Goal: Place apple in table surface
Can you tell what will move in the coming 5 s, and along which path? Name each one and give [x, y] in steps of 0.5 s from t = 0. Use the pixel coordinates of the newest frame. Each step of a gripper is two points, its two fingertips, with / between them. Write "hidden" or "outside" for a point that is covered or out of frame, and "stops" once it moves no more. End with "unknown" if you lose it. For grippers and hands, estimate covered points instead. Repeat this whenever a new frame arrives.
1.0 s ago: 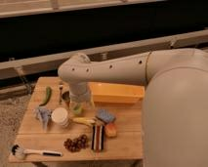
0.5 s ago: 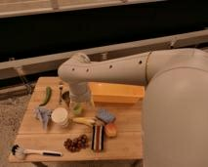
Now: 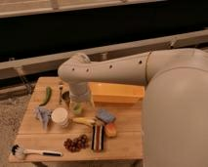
red and yellow apple: [111, 130] [111, 130] [111, 130] [111, 130] [111, 130] [112, 130] [112, 130] [111, 131] [111, 131] [113, 131] [115, 128]
robot's right gripper: [73, 109]/[93, 107] [73, 109]/[93, 107] [73, 109]/[93, 107] [84, 115]/[103, 113] [92, 122]/[111, 121] [95, 123]/[113, 123] [100, 122]/[119, 122] [99, 125]/[117, 123] [101, 128]/[119, 126] [104, 129]/[120, 128] [112, 128]/[115, 128]

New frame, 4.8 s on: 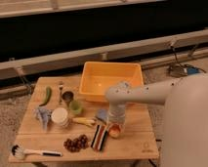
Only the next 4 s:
red and yellow apple: [115, 131] [115, 125] [117, 120] [120, 116] [121, 115] [121, 113] [120, 114] [131, 119] [144, 125]
robot's right gripper: [111, 128]/[118, 129] [113, 127]/[115, 127] [116, 120]/[118, 120] [119, 117]/[121, 118] [121, 115]/[122, 115] [117, 113]/[124, 114] [109, 112]/[130, 113] [107, 111]/[130, 112] [106, 111]/[130, 111]

